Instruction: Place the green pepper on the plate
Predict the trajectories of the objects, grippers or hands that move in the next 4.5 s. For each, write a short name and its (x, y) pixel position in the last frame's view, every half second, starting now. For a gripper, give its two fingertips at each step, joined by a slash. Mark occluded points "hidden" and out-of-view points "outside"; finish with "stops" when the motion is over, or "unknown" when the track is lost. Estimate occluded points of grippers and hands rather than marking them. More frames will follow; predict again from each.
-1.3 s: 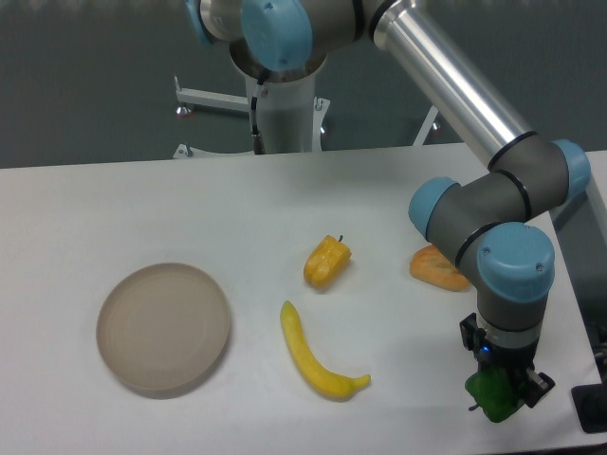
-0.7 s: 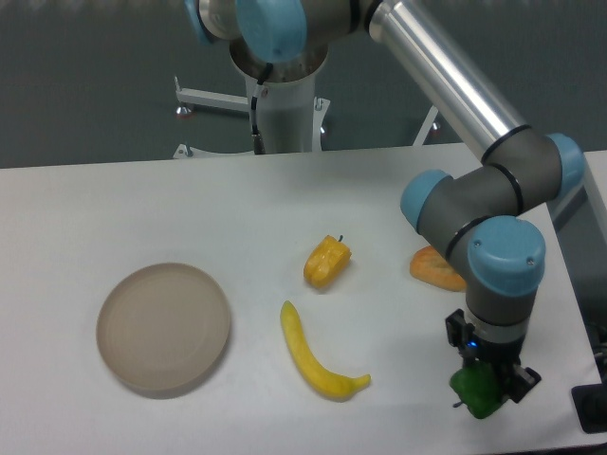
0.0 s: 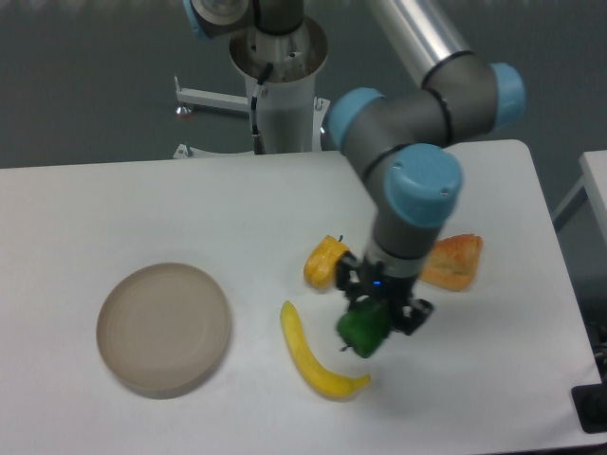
green pepper: (364, 328) (229, 334) (166, 336) (156, 330) (156, 325) (158, 323) (160, 325) (162, 325) stops
gripper: (380, 322)/(364, 312) (241, 326)/(224, 317) (175, 333)/(159, 326) (168, 328)/(154, 318) (168, 320)/(155, 310) (170, 320)/(157, 310) (170, 320)/(156, 309) (184, 326)/(144, 295) (352, 313)/(301, 292) (443, 323)/(395, 293)

